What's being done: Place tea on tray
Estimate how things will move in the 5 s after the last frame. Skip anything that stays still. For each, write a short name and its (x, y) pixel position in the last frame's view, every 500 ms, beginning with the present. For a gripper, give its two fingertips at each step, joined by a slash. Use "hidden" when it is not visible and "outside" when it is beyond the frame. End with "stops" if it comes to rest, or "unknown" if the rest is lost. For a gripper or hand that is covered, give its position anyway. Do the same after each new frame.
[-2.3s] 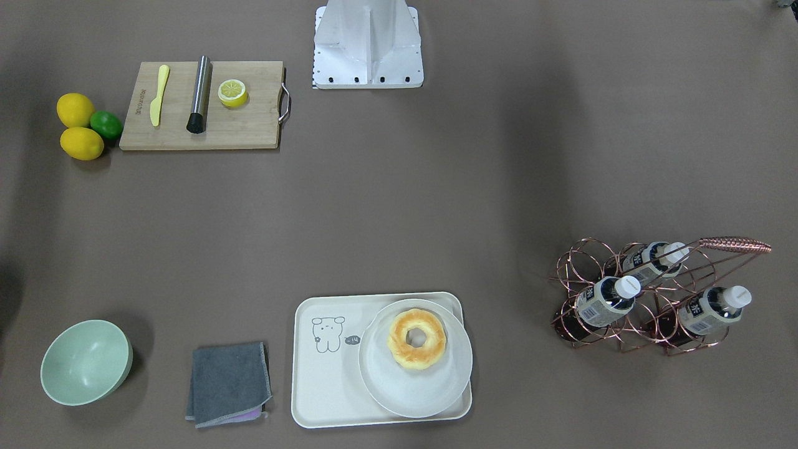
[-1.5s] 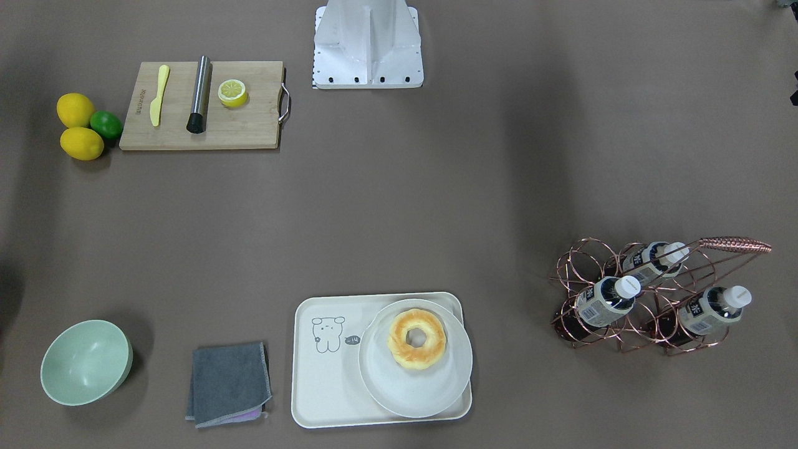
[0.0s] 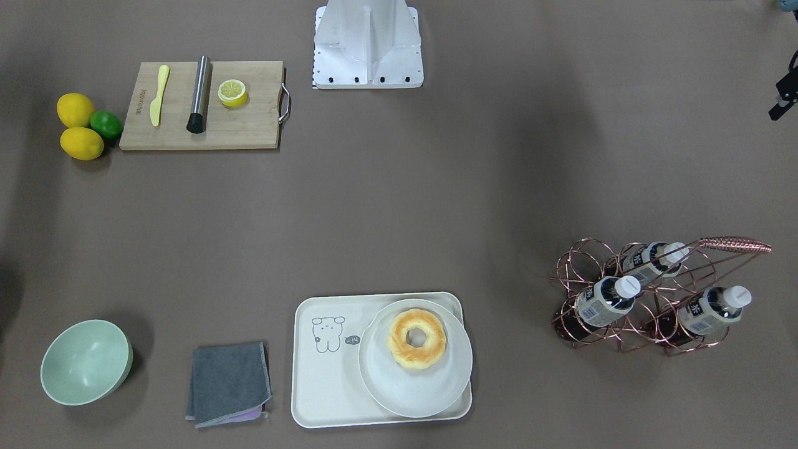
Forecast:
dark tea bottle with white cap: (646, 266) (646, 266) (646, 266) (646, 266) (646, 266) (646, 266) (646, 266) (646, 266) (649, 264) (658, 260) (664, 241)
robot's left gripper: outside/(776, 117) (771, 160)/(720, 148) (721, 191)/(666, 181) (690, 231)/(637, 218) (694, 241)/(642, 228) (700, 248)/(650, 236) (693, 253)/(652, 243) (695, 256)/(656, 248) (691, 259)/(662, 253) (695, 257)/(675, 254) (737, 236)/(714, 232)

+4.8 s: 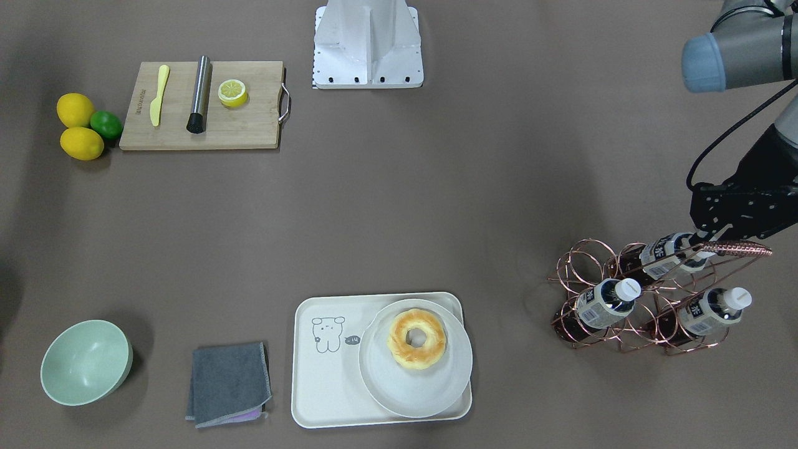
dark tea bottle with white cap: (662, 258) (667, 223) (656, 192) (511, 186) (421, 163) (382, 153) (376, 151) stops
robot's left gripper: (713, 251)/(692, 247) (779, 208)/(754, 205) (730, 162)/(706, 159) (553, 158)/(531, 156) (425, 136)/(407, 134) (390, 124)/(373, 122) (388, 124)/(364, 121) (403, 119)/(354, 110) (474, 159)/(424, 148) (571, 175)/(520, 165) (629, 160)/(577, 152)
robot's right gripper: outside outside outside outside outside outside outside outside (191, 125)/(137, 132) (353, 79)/(301, 85) (394, 75)/(344, 80)

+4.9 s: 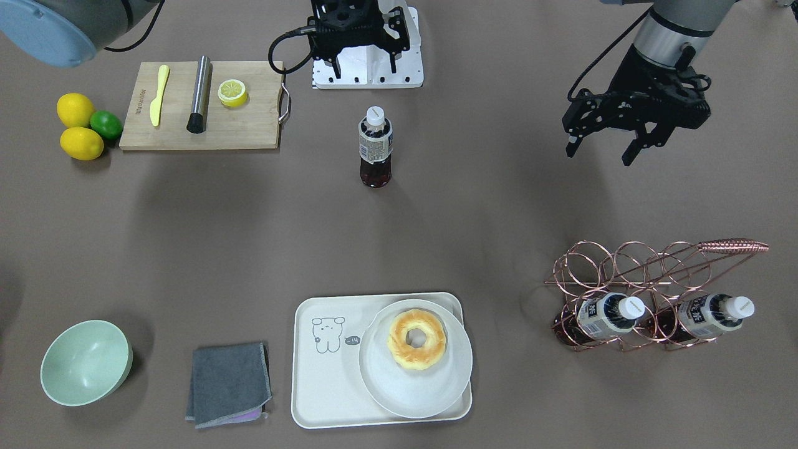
dark tea bottle with white cap: (375, 150) (375, 150) (375, 150) (375, 150) (368, 168) (358, 191) (345, 236) (326, 328) (321, 343) stops
robot's left gripper: (620, 163)/(568, 154) (641, 153)/(588, 145) (644, 149)/(592, 141) (644, 149)/(592, 141) (643, 150)/(591, 142) (658, 152)/(605, 146) (705, 150)/(651, 148) (710, 149)/(656, 147) stops
robot's right gripper: (391, 71)/(340, 76) (393, 91)/(345, 94) (393, 107)/(348, 110) (394, 119)/(354, 123) (384, 124)/(366, 126) (376, 135)/(357, 137) (355, 225)/(333, 226) (331, 317)/(308, 318) (325, 340)/(302, 342) (323, 340)/(300, 342) (334, 334)/(297, 337)

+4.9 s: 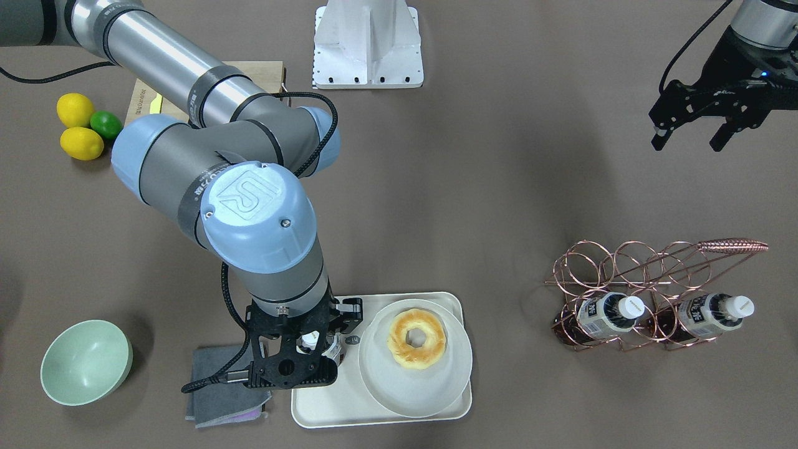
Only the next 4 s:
robot's left gripper: (712, 148)/(657, 147) (722, 143)/(666, 141) (791, 126)/(733, 122) outside outside outside outside outside outside
robot's right gripper: (329, 337)/(299, 339) (311, 329)/(241, 335) (135, 231)/(59, 245) outside outside outside outside stops

